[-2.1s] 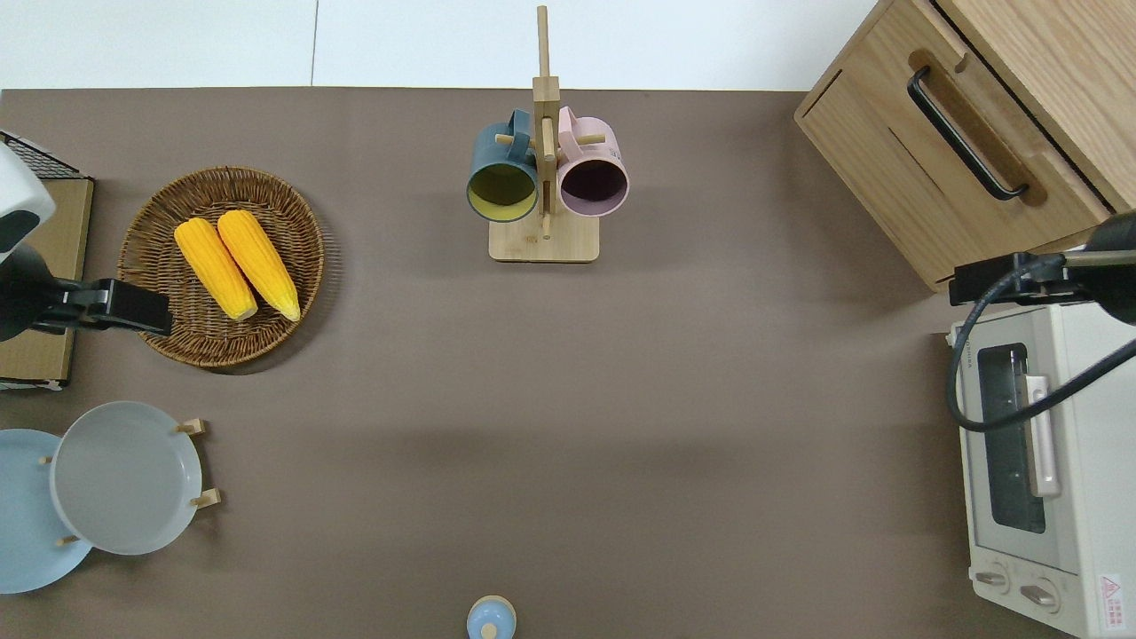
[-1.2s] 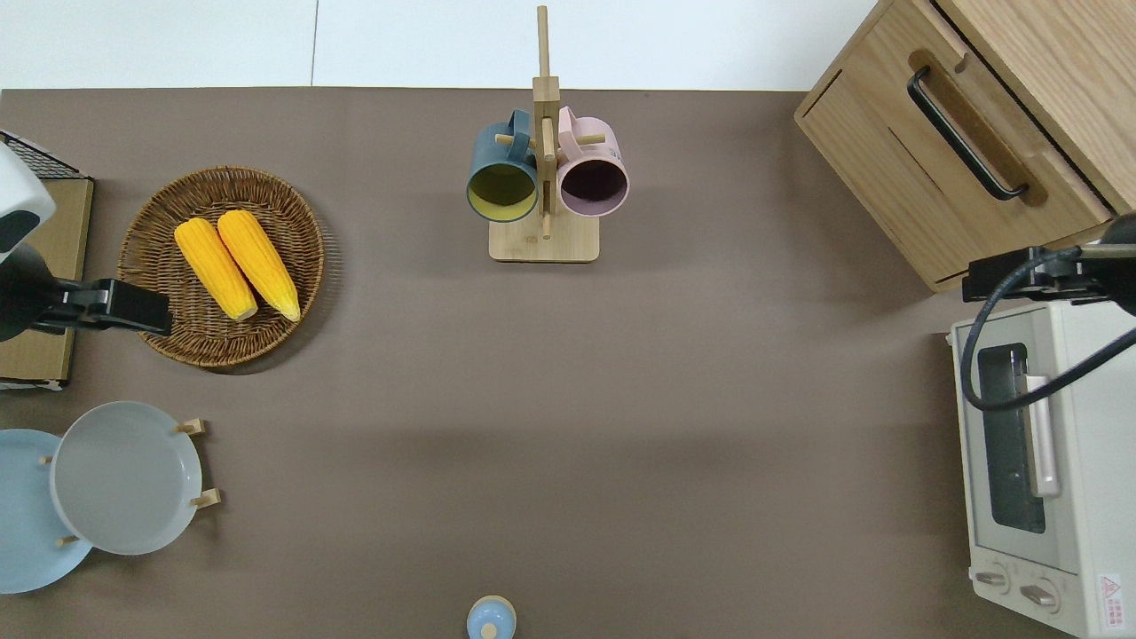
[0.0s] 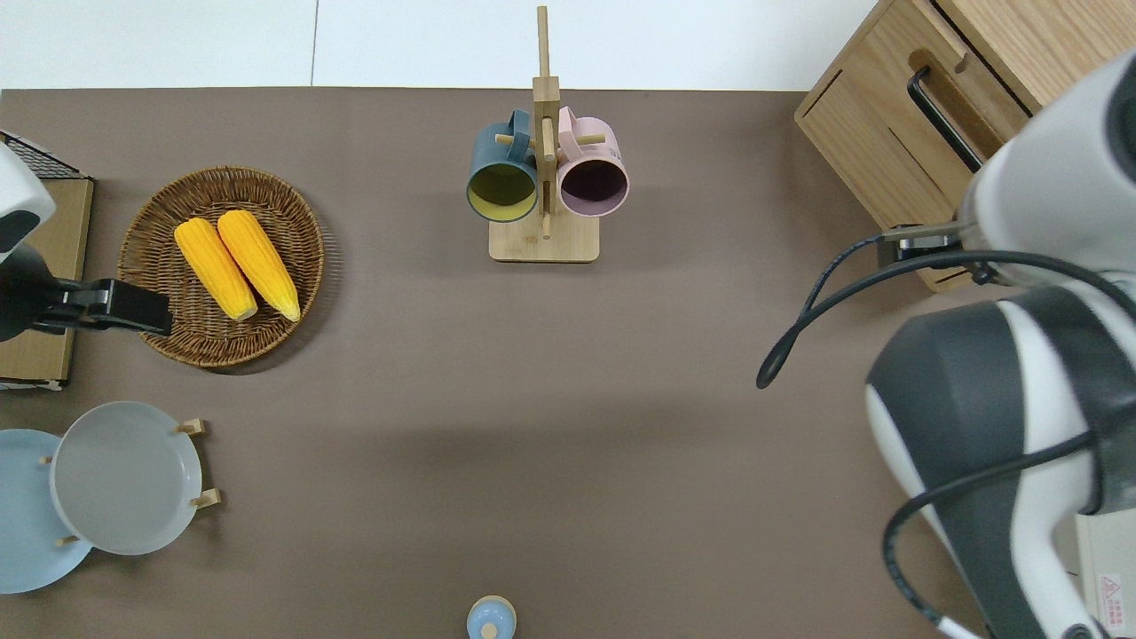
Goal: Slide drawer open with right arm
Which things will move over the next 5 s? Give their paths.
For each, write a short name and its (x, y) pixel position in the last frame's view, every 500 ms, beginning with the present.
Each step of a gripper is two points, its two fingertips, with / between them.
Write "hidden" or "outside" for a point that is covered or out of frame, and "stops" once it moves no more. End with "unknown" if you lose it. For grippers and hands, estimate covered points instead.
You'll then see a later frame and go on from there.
wooden drawer with black handle: (1081, 67) (1081, 67) (1081, 67) (1081, 67) (1081, 67) (1081, 67) (1081, 67) (1081, 68) (1071, 74) (1034, 98) (976, 136)
small green packet: hidden hidden hidden hidden hidden hidden hidden hidden hidden (979, 155) (921, 195)
robot's right gripper: (1035, 249)/(920, 257) (1007, 232)/(894, 248) (985, 187)/(886, 220) (973, 136)/(896, 179) (969, 118)/(908, 157) (966, 110)/(915, 146) (987, 99)/(936, 135) (977, 106)/(957, 120) (966, 113)/(957, 120) (920, 143)/(912, 149) (863, 185)/(855, 190)

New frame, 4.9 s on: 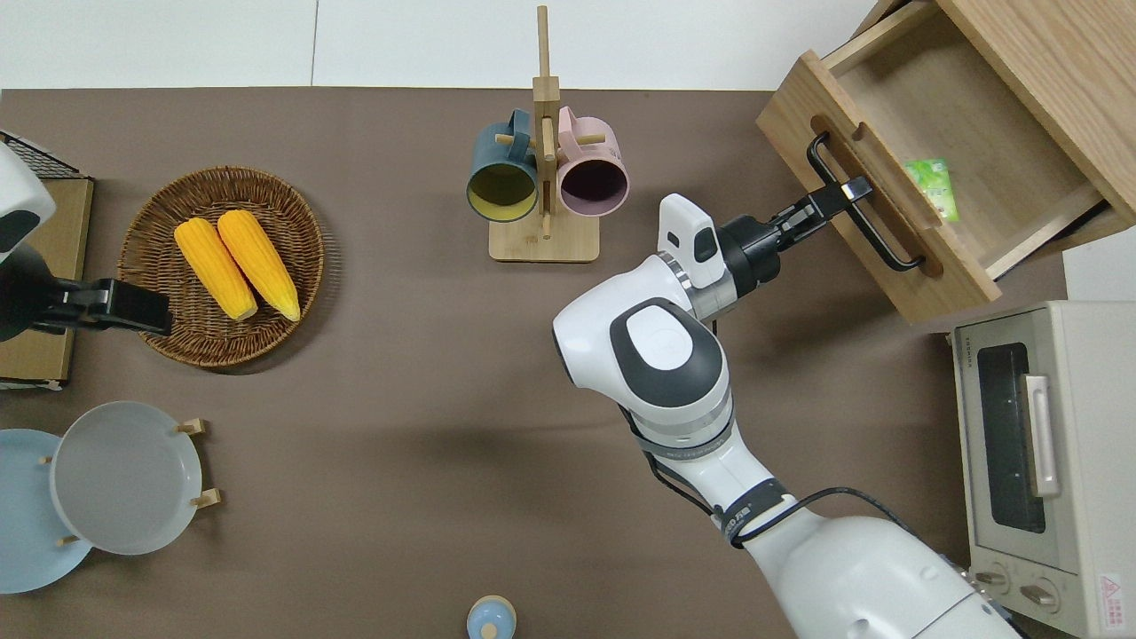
wooden drawer with black handle: (983, 131) (932, 166) (898, 189) stops
small green packet: (928, 190) (877, 225) (843, 251) stops
robot's right gripper: (871, 179)/(863, 185) (809, 222)/(803, 227) (776, 245)/(770, 250) (769, 246)/(757, 255) (759, 248)/(731, 271) (750, 247)/(720, 270) (729, 261)/(685, 283) (768, 277)/(693, 297) (861, 276)/(758, 294) (975, 283)/(863, 287) (1023, 296)/(922, 287)

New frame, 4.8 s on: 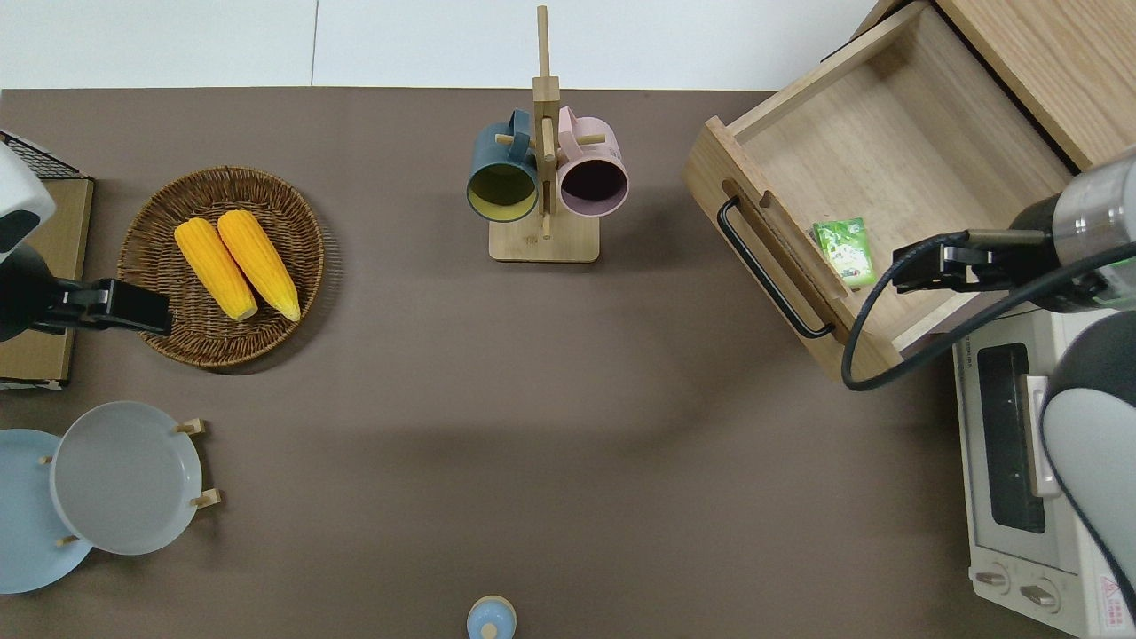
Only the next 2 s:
robot's right gripper: (1015, 289)/(910, 281) (1027, 293)/(929, 289) (1023, 296)/(932, 296) (1038, 292)/(946, 294) (1032, 288)/(942, 298)

